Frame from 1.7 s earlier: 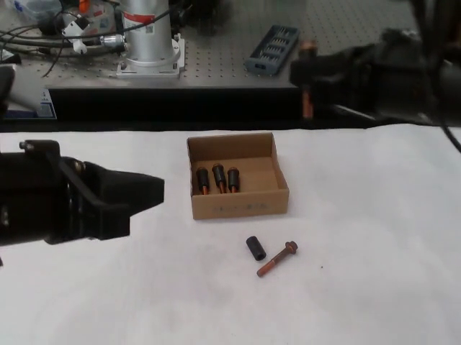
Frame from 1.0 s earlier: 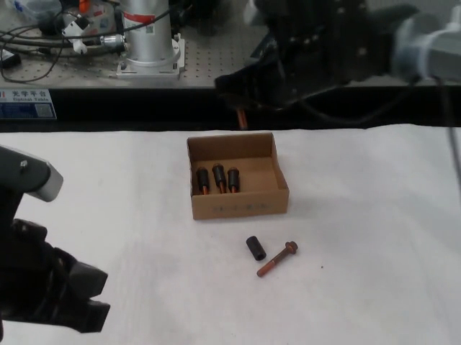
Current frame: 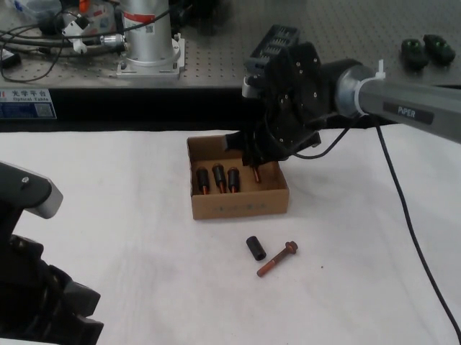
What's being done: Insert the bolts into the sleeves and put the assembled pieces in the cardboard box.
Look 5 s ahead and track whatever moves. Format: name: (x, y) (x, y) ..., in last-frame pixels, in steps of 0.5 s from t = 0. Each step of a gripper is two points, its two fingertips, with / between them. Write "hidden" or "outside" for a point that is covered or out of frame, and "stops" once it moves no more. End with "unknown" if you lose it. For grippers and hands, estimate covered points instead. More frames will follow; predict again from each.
copper-colored bolt: (254, 167) (252, 174) (244, 179) (244, 179) (244, 179) (244, 179) (244, 179) (244, 179) hidden hidden hidden
black sleeve: (253, 162) (251, 167) (245, 175) (245, 176) (245, 176) (245, 176) hidden hidden hidden hidden hidden
robot's left gripper: (95, 278)/(97, 279) (95, 278)/(97, 279) (95, 278)/(97, 279) (97, 279)/(99, 280) (103, 269)/(105, 271) (103, 268)/(106, 270) (103, 268)/(106, 270) (107, 276)/(110, 277) (136, 265)/(138, 267) (219, 218)/(221, 219) (274, 227)/(276, 228)
robot's right gripper: (249, 159)/(256, 159) (248, 163)/(257, 163) (235, 171)/(247, 171) (234, 160)/(250, 160) (261, 158)/(279, 154) (253, 227)/(270, 219) (250, 249)/(267, 240) (255, 251)/(262, 247) (266, 173)/(273, 170) (389, 191)/(399, 186) outside

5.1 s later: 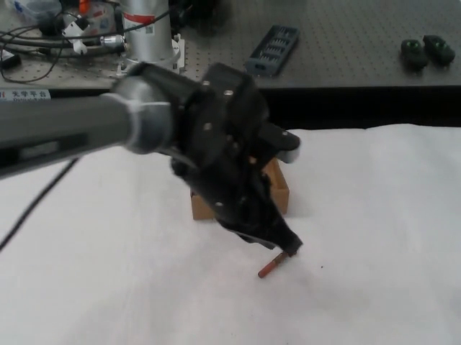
copper-colored bolt: (279, 260) (279, 260) (279, 260) (281, 255) (301, 201) (292, 154) (274, 166) (275, 193) (277, 203) stops
black sleeve: hidden hidden hidden hidden hidden (395, 299) (348, 295) (275, 278) (259, 281) (260, 278) (265, 266)
robot's left gripper: (282, 226)/(283, 227) (292, 238)/(300, 246) (289, 242)/(301, 255) (293, 248)/(297, 253) (319, 196)/(323, 199) (296, 126)/(300, 129) (264, 159)/(266, 163) (264, 191)/(265, 197) (265, 195)/(265, 201) (266, 212)/(266, 218) (265, 208)/(265, 216)
robot's right gripper: outside outside outside outside outside (407, 302)/(412, 296) (360, 310)/(363, 301) (277, 289)/(278, 281) (256, 290)/(256, 280) (258, 283)/(258, 273) (259, 273)/(259, 263)

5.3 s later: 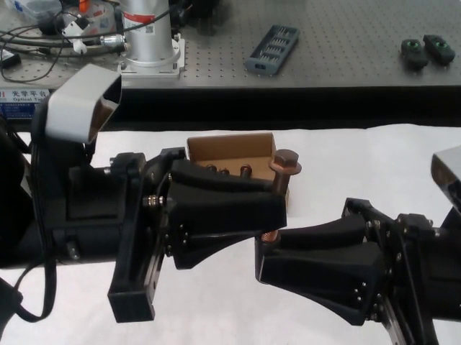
copper-colored bolt: (277, 202) (276, 198) (273, 227) (287, 165) (278, 102) (259, 121) (253, 151) (255, 177) (252, 176) stops
black sleeve: (268, 258) (267, 252) (274, 220) (288, 157) (277, 93) (257, 112) (251, 144) (253, 170) stops
robot's left gripper: (264, 203)/(264, 212) (264, 203)/(264, 212) (257, 158)/(264, 192) (192, 106)/(200, 111) (143, 120)/(143, 120) (124, 172)/(124, 172) (128, 217)/(128, 217) (130, 226)/(130, 226) (130, 232)/(130, 231) (118, 220)/(119, 220) (58, 180)/(59, 180)
robot's right gripper: (262, 264)/(261, 254) (264, 252)/(263, 242) (267, 233)/(268, 224) (290, 148)/(295, 146) (267, 88)/(274, 88) (238, 115)/(244, 116) (249, 143)/(255, 142) (253, 167)/(259, 166) (247, 167)/(263, 166) (271, 89)/(273, 88) (325, 135)/(327, 134)

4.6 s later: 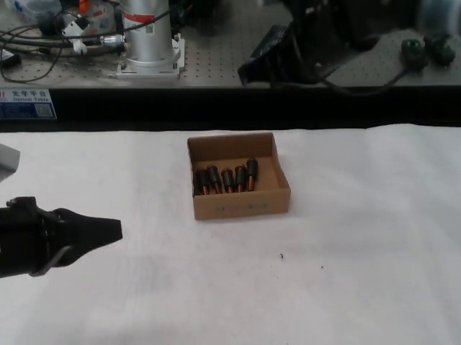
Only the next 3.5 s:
robot's left gripper: (115, 218)/(115, 218) (39, 186)/(39, 186) (13, 295)/(14, 295) (18, 323)/(19, 323) outside outside stops
robot's right gripper: (274, 81)/(276, 80) (337, 144)/(339, 143) (412, 190)/(415, 189) (417, 254)/(419, 252) outside outside outside outside

